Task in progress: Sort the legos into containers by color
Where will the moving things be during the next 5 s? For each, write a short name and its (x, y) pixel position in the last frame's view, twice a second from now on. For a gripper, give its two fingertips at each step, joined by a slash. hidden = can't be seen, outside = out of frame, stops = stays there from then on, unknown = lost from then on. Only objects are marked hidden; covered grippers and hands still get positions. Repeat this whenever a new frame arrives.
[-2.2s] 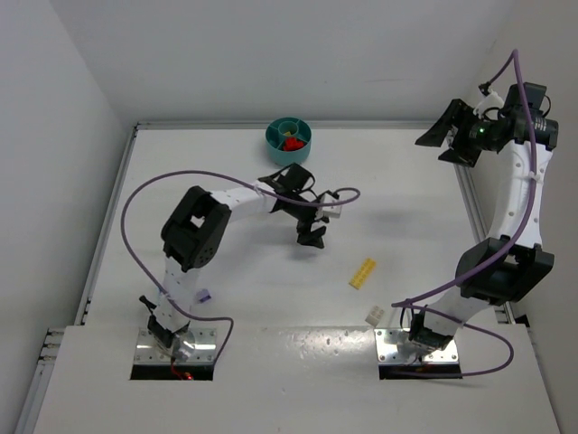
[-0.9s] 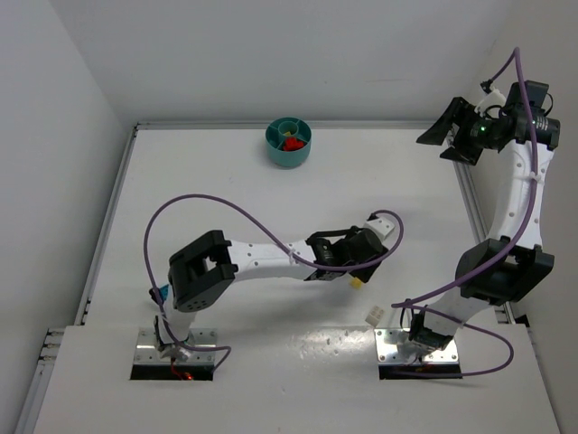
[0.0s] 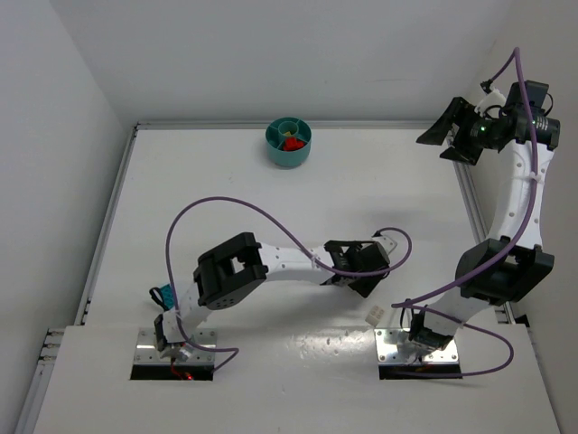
long yellow lego plate: hidden hidden hidden hidden (334, 226) (336, 222) (335, 222) (334, 182) (330, 140) (315, 112) (297, 108)
robot's left gripper: (351, 272)/(368, 287) (355, 274)/(362, 280) (325, 263)/(333, 268) (318, 250)/(324, 258) (320, 228)/(325, 238) (320, 225)/(325, 234) (322, 225)/(327, 234) (308, 210)/(328, 235) (231, 175)/(261, 184) (213, 185)/(243, 191) (212, 189)/(241, 193)
robot's right gripper: (419, 140)/(441, 154) (419, 140)/(441, 154) (411, 144)/(429, 158) (390, 176)/(401, 186) (356, 201)/(363, 206) (342, 219)/(347, 224) (339, 222)/(341, 223) (340, 196)/(342, 196) (341, 133)/(344, 132) (320, 107)/(323, 106) (296, 118)/(299, 117)

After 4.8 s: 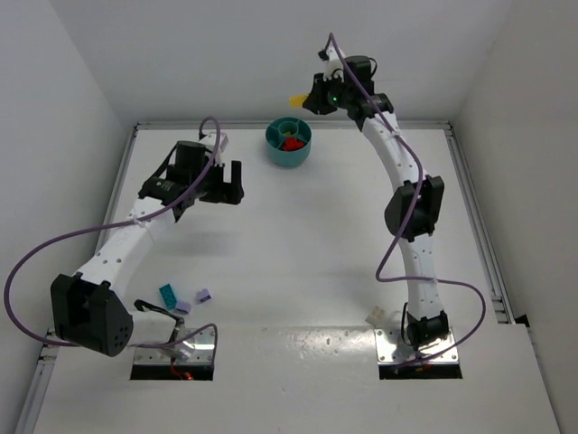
long yellow lego plate: (302, 100) (290, 119) (293, 118) (288, 122) (288, 127) (286, 128) (286, 128) hidden hidden (286, 128) (286, 128)
robot's left gripper: (213, 188)/(242, 193) (211, 193)/(241, 196) (212, 194)/(241, 197) (213, 197)/(241, 200) (212, 199)/(241, 201) (212, 204)/(240, 207) (211, 202)/(240, 205) (210, 204)/(238, 207) (202, 212)/(226, 230) (193, 244)/(207, 273) (192, 241)/(209, 267)
robot's right gripper: (304, 105)/(307, 103) (293, 122)/(296, 121) (297, 120)/(300, 119) (291, 125)/(295, 123) (292, 132)/(298, 129) (288, 134)/(300, 129) (287, 121)/(295, 117) (269, 144)/(274, 139) (286, 179)/(298, 167) (361, 240)/(363, 223) (398, 273)/(390, 255)

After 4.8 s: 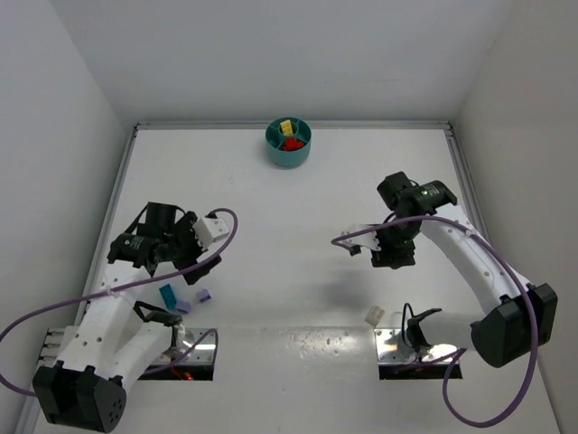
robot's left gripper: (193, 243)/(208, 271) (176, 224)/(199, 243) (131, 225)/(160, 236) (128, 220)/(156, 232) (133, 204)/(160, 215) (134, 199)/(162, 213) (133, 195)/(161, 208) (133, 194)/(160, 207) (135, 193)/(162, 205) (140, 191)/(166, 202) (157, 181)/(182, 192)
robot's right gripper: (393, 267)/(387, 249) (397, 262)/(387, 243) (398, 273)/(387, 255) (404, 278)/(385, 255) (396, 282)/(373, 262) (392, 309)/(369, 294) (390, 319)/(368, 305) (382, 318)/(365, 306) (383, 321)/(369, 311) (374, 315)/(366, 308) (354, 285)/(349, 275)

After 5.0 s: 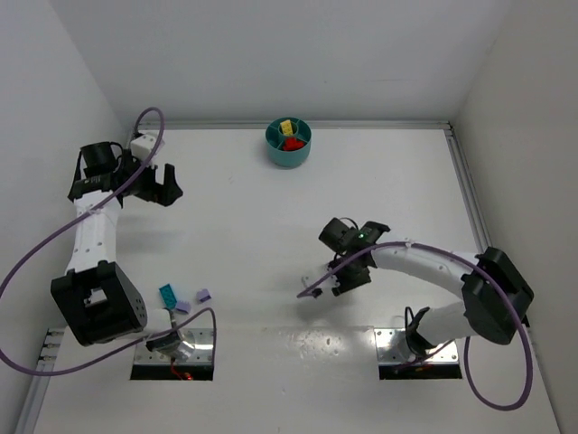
white lego brick: hidden hidden (317, 152) (322, 141) (317, 139) (310, 130) (305, 121) (303, 122) (303, 137) stops
robot's left gripper: (157, 181)/(182, 192) (208, 160)/(232, 169) (242, 127)/(269, 133) (242, 130)/(269, 136) (248, 132)/(274, 138) (251, 133)/(277, 139) (237, 121)/(264, 126) (231, 125)/(259, 129) (228, 124)/(256, 128) (205, 147)/(228, 164) (156, 233)/(161, 264)
robot's right gripper: (354, 284)/(349, 275) (304, 173)/(308, 165) (314, 149)/(321, 143) (320, 138)/(328, 134) (315, 133)/(322, 129) (311, 127)/(319, 124) (304, 125)/(312, 123) (302, 123)/(310, 122) (298, 125)/(313, 122) (307, 138)/(323, 132) (326, 158)/(342, 150)

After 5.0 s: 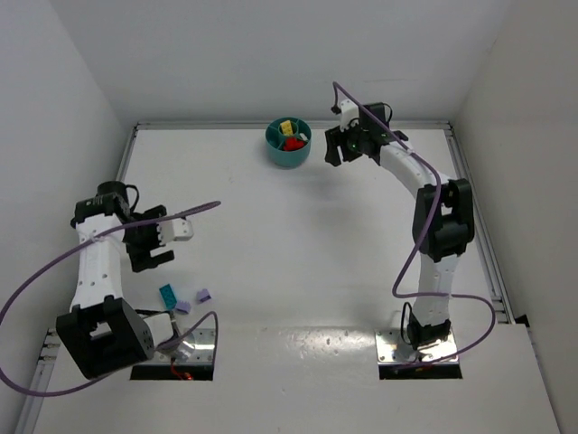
teal lego brick: (168, 296) (168, 296) (168, 296) (168, 296) (168, 296) (168, 296) (168, 296) (168, 296) (168, 296) (173, 295) (181, 286)
robot's left gripper: (153, 236)/(157, 266) (147, 252)/(142, 282) (164, 273)/(158, 301) (156, 257)/(152, 285) (163, 277)/(159, 302) (164, 243)/(162, 273) (174, 225)/(168, 256) (183, 260)/(174, 288) (175, 283)/(165, 309) (172, 288)/(163, 315) (186, 277)/(176, 303)
robot's right gripper: (326, 159)/(342, 150) (325, 154)/(340, 145) (326, 154)/(342, 146) (331, 159)/(347, 150) (331, 161)/(347, 152) (331, 169)/(347, 160) (330, 172)/(346, 164) stops

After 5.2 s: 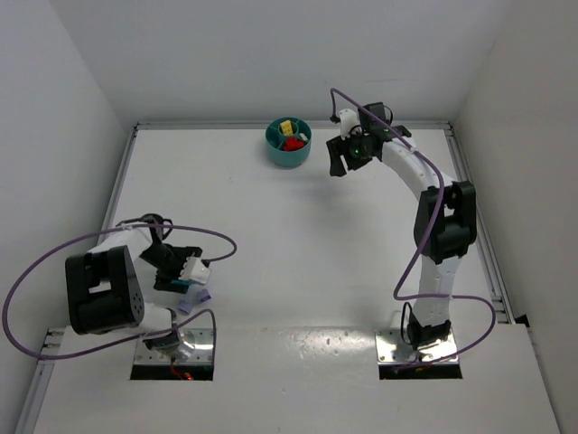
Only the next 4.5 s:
teal lego brick: (183, 282) (189, 274) (189, 274) (189, 275) (189, 275) (189, 275) (190, 274) (191, 274) (191, 273) hidden
robot's left gripper: (190, 268)/(180, 291) (190, 252)/(186, 261) (183, 250)/(176, 276) (185, 268)/(177, 294) (190, 253)/(179, 279) (186, 267)/(176, 294) (197, 249)/(185, 278) (205, 252)/(192, 279) (204, 251)/(200, 278) (196, 264)/(200, 287)

